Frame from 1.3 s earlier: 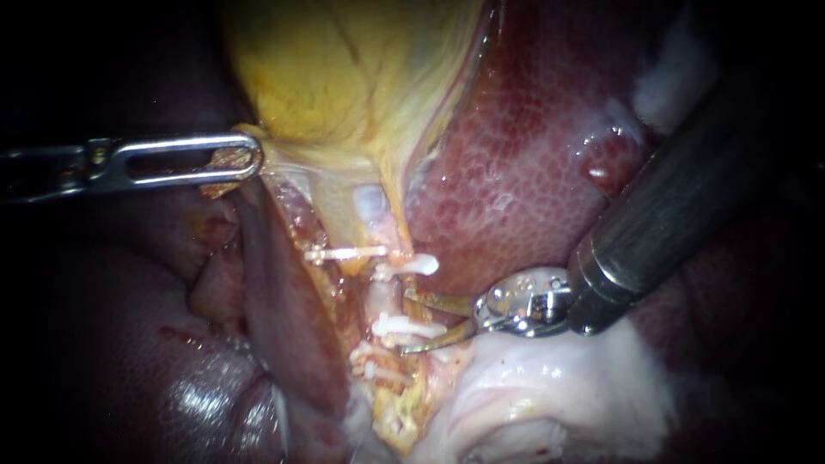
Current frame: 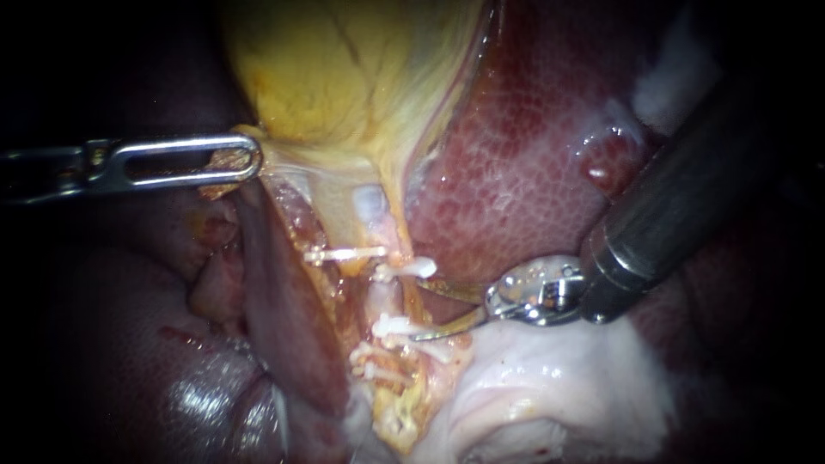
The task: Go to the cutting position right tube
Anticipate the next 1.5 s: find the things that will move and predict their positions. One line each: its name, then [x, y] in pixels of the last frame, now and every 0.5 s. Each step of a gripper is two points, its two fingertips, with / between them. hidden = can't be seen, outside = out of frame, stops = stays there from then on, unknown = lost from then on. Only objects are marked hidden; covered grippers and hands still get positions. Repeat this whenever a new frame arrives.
right gripper: [416, 282]/[407, 338] [399, 297]/[390, 351] [373, 300]/[361, 353] [360, 296]/[347, 348]

